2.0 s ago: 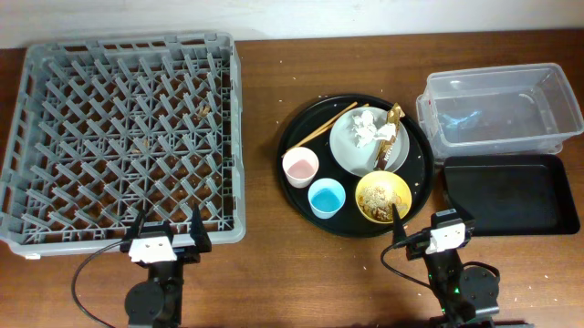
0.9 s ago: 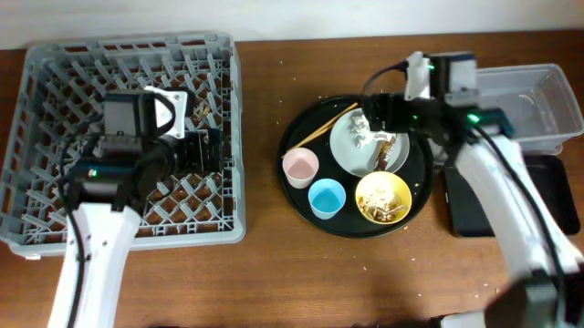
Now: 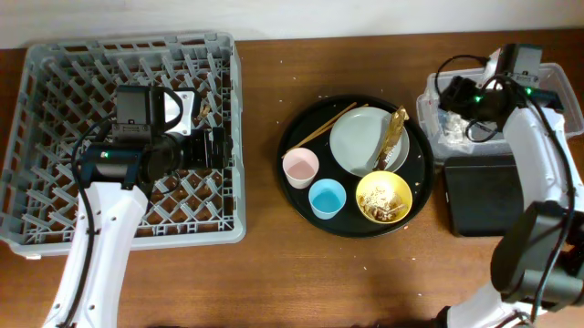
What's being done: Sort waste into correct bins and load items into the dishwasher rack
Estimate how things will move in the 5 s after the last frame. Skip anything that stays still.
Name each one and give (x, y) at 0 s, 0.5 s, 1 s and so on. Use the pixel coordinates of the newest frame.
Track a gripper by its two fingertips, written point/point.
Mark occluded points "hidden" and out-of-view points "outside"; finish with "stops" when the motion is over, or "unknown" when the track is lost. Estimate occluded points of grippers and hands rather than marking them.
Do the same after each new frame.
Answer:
brown and gold wrapper: (391, 138) (435, 123) (469, 111) (469, 110) (469, 110) (469, 110) (469, 110) hidden (469, 110) (469, 110) hidden
blue cup: (326, 198) (326, 198) (326, 198) (326, 198) (298, 150) (245, 149) (241, 138) (140, 170) (113, 185) (110, 190) hidden
pink cup: (300, 167) (300, 167) (300, 167) (300, 167) (300, 167) (300, 167) (300, 167) (300, 167) (300, 167) (302, 161) (298, 140)
robot's left gripper: (185, 145)/(230, 144) (185, 145)/(230, 144) (185, 145)/(230, 144) (191, 156)/(235, 154) (190, 132)/(205, 120) (244, 140)/(240, 140) (243, 139)/(237, 139) (154, 172)/(177, 156) (96, 208)/(128, 173) (184, 144)/(212, 133) (282, 135)/(287, 144)
robot's right gripper: (440, 96)/(467, 109) (378, 147)/(378, 147) (443, 83)/(473, 107) (339, 184)/(363, 182) (341, 171)/(341, 171) (260, 131)/(260, 131) (259, 124)/(260, 124) (350, 128)/(370, 130) (350, 141)/(374, 139) (314, 161)/(314, 161) (300, 123)/(300, 123)

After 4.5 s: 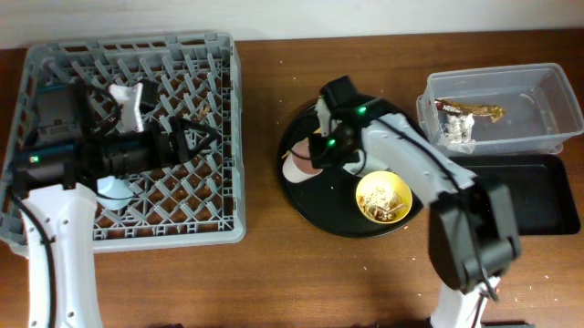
pink cup: (302, 161) (298, 140) (227, 137) (160, 175) (151, 186) (155, 188) (159, 191) stops
yellow bowl: (383, 197) (383, 197) (383, 197) (383, 197) (383, 197) (383, 197) (383, 197) (407, 179) (461, 173) (485, 178) (420, 194)
rice and food scraps: (381, 203) (381, 203) (381, 203) (381, 203) (381, 203) (381, 203) (381, 203) (411, 189) (462, 199) (482, 213) (485, 209)
robot's left gripper: (184, 144)/(212, 133) (282, 135)/(287, 144) (247, 129)/(257, 128) (130, 192)/(155, 176) (138, 188)/(161, 170) (140, 198)/(176, 171) (208, 136)/(249, 144) (213, 137)/(256, 146) stops
robot's right gripper: (314, 161)/(314, 161) (300, 123)/(300, 123) (338, 106)/(345, 96) (340, 146)/(365, 143) (340, 147)/(365, 144) (341, 147)/(366, 145) (354, 190)/(371, 189) (364, 190)/(364, 190) (471, 164)/(471, 165) (485, 170)/(485, 170) (450, 168)/(450, 169)

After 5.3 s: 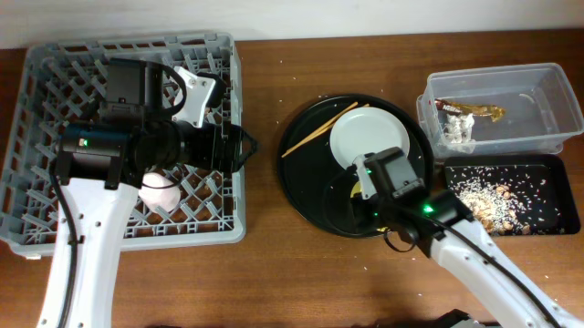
yellow bowl: (377, 205) (373, 205) (373, 205) (373, 205) (374, 205) (376, 204) (377, 203) (381, 201) (384, 199) (383, 199) (299, 166)
wooden chopstick: (319, 129) (319, 129) (319, 129) (320, 129) (281, 124) (228, 125) (226, 133) stops
wooden chopstick: (328, 128) (328, 128) (328, 128) (327, 130) (327, 132) (328, 132) (328, 133) (277, 124) (221, 119) (223, 126) (223, 126)
robot's left gripper: (212, 137)/(256, 146) (212, 137)/(256, 146) (292, 116)/(304, 122) (316, 131)/(321, 136) (314, 139)/(314, 139) (219, 125)/(223, 124) (310, 136)/(318, 142) (299, 142)/(299, 142) (216, 136)/(228, 135) (355, 176)/(374, 184) (329, 192)/(329, 192)
robot's right gripper: (353, 206)/(353, 206) (327, 172)/(354, 164) (377, 141)/(420, 153) (377, 142)/(420, 154) (377, 145)/(420, 156) (377, 145)/(419, 157) (377, 145)/(419, 157) (377, 145)/(419, 157) (377, 145)/(419, 157) (433, 143)/(471, 172) (433, 147)/(471, 176)

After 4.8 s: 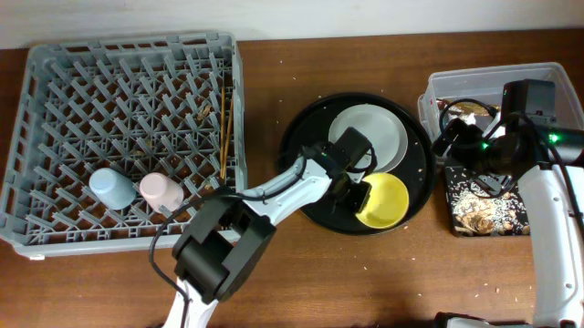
yellow bowl: (381, 200) (204, 129) (120, 112) (137, 139) (153, 152) (153, 152) (153, 152) (153, 152) (153, 152) hidden hidden
pale grey plate: (368, 138) (369, 143) (370, 145) (370, 145) (355, 146) (330, 147) (248, 138) (190, 130) stops
robot's left gripper: (357, 204)/(364, 206) (169, 108)/(169, 108) (95, 124)/(95, 124) (113, 147)/(136, 149) (283, 97)/(312, 100) (316, 152)/(316, 152) (145, 97)/(145, 97) (156, 108)/(160, 108) (161, 109)/(217, 106) (141, 138)/(205, 138) (142, 144)/(205, 145)
robot's right gripper: (433, 146)/(471, 175) (433, 147)/(471, 176) (433, 147)/(471, 176) (432, 147)/(470, 177) (432, 147)/(470, 177) (432, 147)/(469, 177) (432, 147)/(469, 177) (432, 147)/(469, 177) (408, 150)/(447, 160) (406, 164)/(449, 161) (391, 199)/(439, 171)

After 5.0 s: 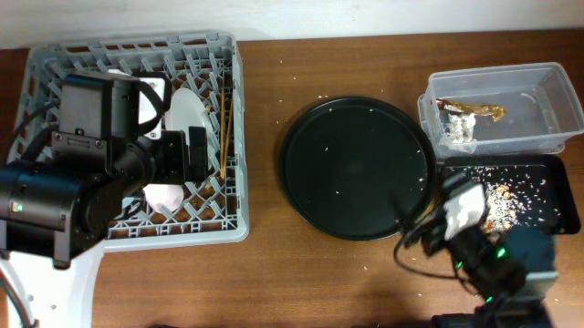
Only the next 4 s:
robot's left gripper: (142, 144)/(205, 145) (142, 144)/(205, 145) (142, 144)/(205, 145) (131, 110)/(196, 111) (142, 191)/(198, 192) (163, 208)/(211, 209) stops
robot's right gripper: (391, 199)/(439, 171) (384, 211)/(429, 189) stops

